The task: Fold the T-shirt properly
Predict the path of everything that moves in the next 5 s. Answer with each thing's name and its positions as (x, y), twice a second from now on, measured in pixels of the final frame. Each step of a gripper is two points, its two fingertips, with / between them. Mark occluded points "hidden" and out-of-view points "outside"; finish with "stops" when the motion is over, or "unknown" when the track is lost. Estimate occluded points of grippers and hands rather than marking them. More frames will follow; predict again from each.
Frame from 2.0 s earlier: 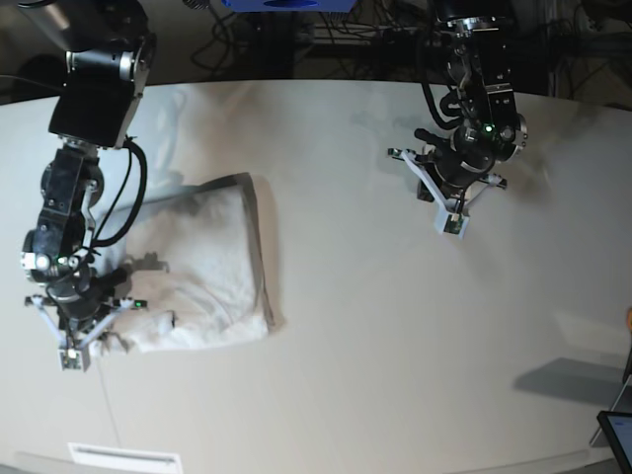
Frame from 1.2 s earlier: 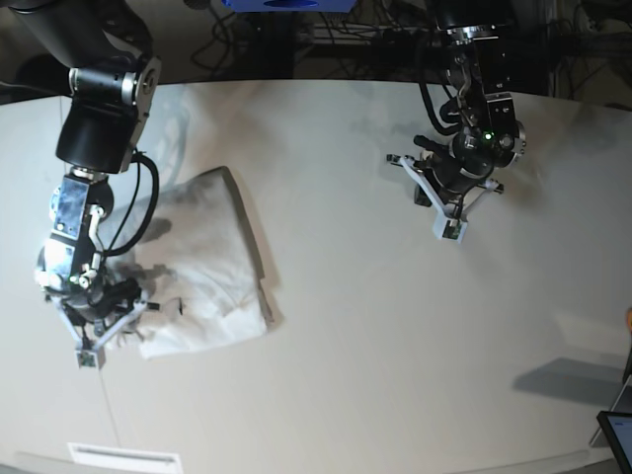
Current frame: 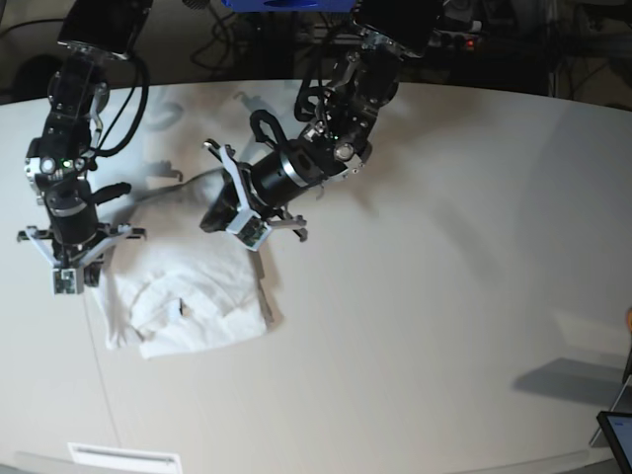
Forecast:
robot's left gripper: (206, 216)/(205, 216) (211, 205)/(211, 205) (212, 263)/(212, 263) (229, 260)/(229, 260) (244, 296)/(244, 295) (256, 289)/(256, 289) (312, 255)/(311, 255) (307, 242)/(307, 242) (259, 221)/(259, 221) (276, 228)/(276, 228) (359, 232)/(359, 232)
robot's right gripper: (101, 283)/(100, 283) (120, 252)/(120, 252) (104, 295)/(104, 295) (148, 279)/(147, 279) (131, 308)/(131, 308) (132, 292)/(132, 292) (107, 253)/(107, 253) (98, 221)/(98, 221) (105, 218)/(105, 218) (100, 215)/(100, 215) (82, 212)/(81, 212)

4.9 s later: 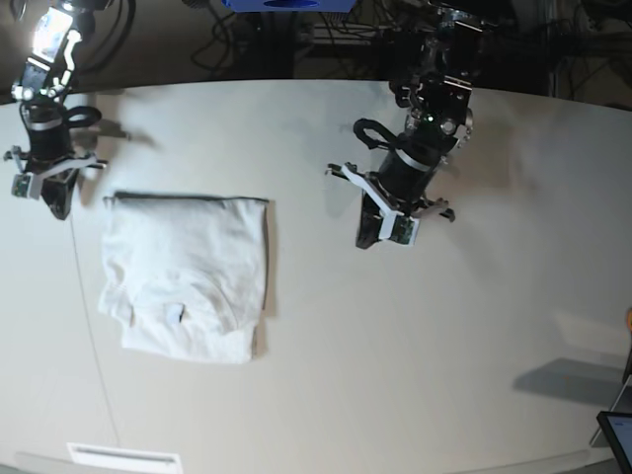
robot's left gripper: (354, 234)/(354, 234) (364, 201)/(364, 201) (356, 180)/(356, 180) (340, 156)/(340, 156) (342, 133)/(342, 133) (350, 109)/(350, 109) (357, 75)/(357, 75) (362, 33)/(362, 33) (372, 17)/(372, 17) (366, 29)/(366, 28) (366, 26)/(366, 26)
robot's right gripper: (70, 219)/(69, 218) (91, 190)/(90, 190) (91, 168)/(91, 168) (92, 157)/(91, 157) (82, 146)/(81, 146) (81, 123)/(80, 123) (86, 90)/(85, 90) (101, 63)/(100, 63) (156, 18)/(155, 18) (187, 42)/(187, 42) (169, 45)/(169, 45)

